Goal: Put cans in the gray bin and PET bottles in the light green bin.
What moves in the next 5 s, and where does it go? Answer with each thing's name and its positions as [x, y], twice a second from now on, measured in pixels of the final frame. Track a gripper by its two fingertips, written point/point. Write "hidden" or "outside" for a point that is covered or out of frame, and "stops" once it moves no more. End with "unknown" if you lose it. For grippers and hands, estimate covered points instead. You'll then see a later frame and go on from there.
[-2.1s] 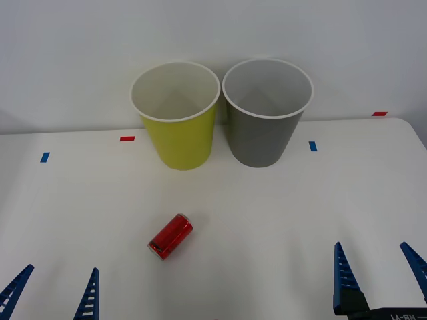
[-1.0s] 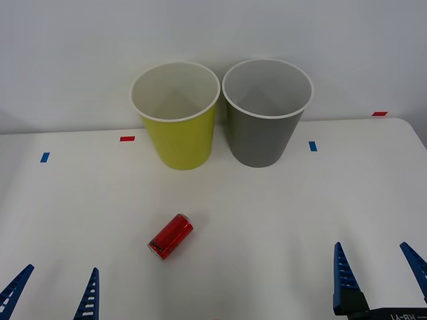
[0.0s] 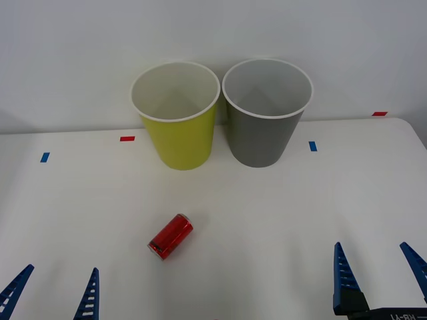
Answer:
robot's left gripper: [93, 272]/[33, 268] [93, 272]/[34, 268] [92, 276]/[34, 269] [95, 274]/[43, 261] [110, 263]/[64, 241] [117, 258]/[78, 230] [120, 251]/[86, 221] [127, 258]/[95, 226] [141, 259]/[111, 225] [157, 250]/[127, 218] [168, 251]/[140, 217]

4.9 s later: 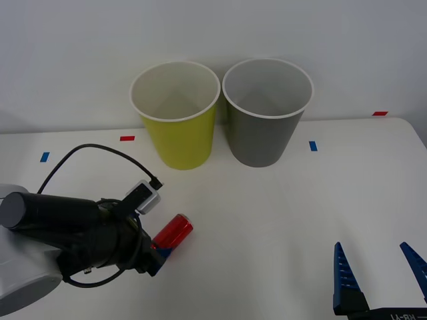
red soda can: [171, 237] [171, 237] [171, 237] [171, 237] [171, 237] [171, 237] [171, 237] [171, 237] [171, 237] [172, 236] [175, 225]
robot's left gripper: [169, 250]/[139, 217] [171, 252]/[145, 216] [184, 246]/[154, 216] [187, 244]/[156, 217] [190, 246]/[158, 221] [189, 245]/[159, 219] [187, 244]/[155, 219] [190, 248]/[156, 228] [194, 247]/[160, 227] [184, 241]/[173, 234] [180, 233]/[180, 232]

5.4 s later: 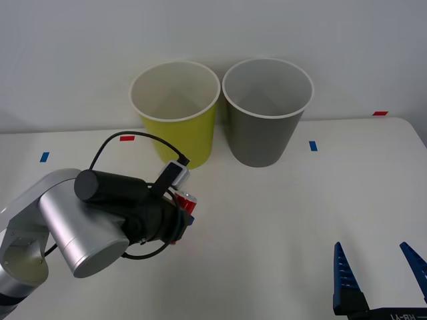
red soda can: [177, 217] [156, 186] [131, 141] [112, 127] [97, 109] [108, 69] [131, 37] [171, 18] [202, 10] [221, 11] [240, 14]
robot's left gripper: [185, 215]/[184, 214] [167, 183]/[166, 183] [146, 137]/[145, 136] [126, 130]/[125, 129] [110, 101]/[109, 100] [115, 62]/[114, 61] [148, 21]/[146, 20] [187, 5]/[185, 4] outside [237, 1]/[235, 0] [252, 4]/[251, 4]

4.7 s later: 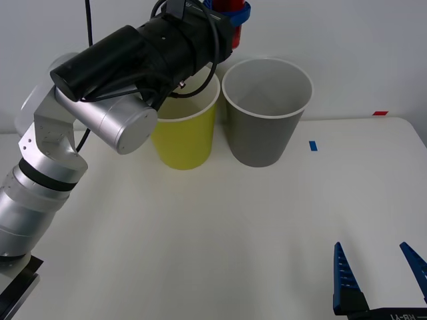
red soda can: [226, 11] [247, 16] [262, 19] [269, 17] [273, 19] [273, 20] [271, 24] hidden hidden hidden hidden
robot's left gripper: [239, 2]/[238, 2] [257, 8]/[255, 8] [272, 10]/[271, 10] [281, 7]/[279, 7] [283, 9]/[282, 9] [284, 7]/[283, 7] [284, 13]/[280, 11] [295, 19]/[255, 4] [293, 18]/[248, 1] [281, 12]/outside [201, 28]/[151, 11]

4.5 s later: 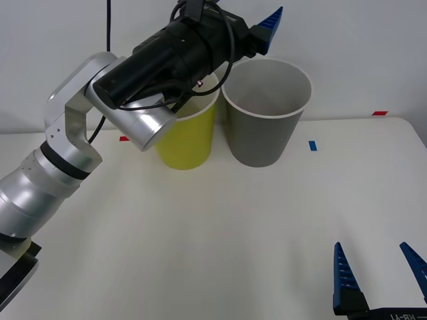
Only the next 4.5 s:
robot's left gripper: [276, 12]/outside [195, 29]/[145, 12] [140, 63]/[88, 49] [98, 113]/[46, 101] [74, 157]/[19, 147] [63, 199]/[12, 192] [43, 250]/outside [32, 292]/outside [30, 302]/outside [30, 302]/outside

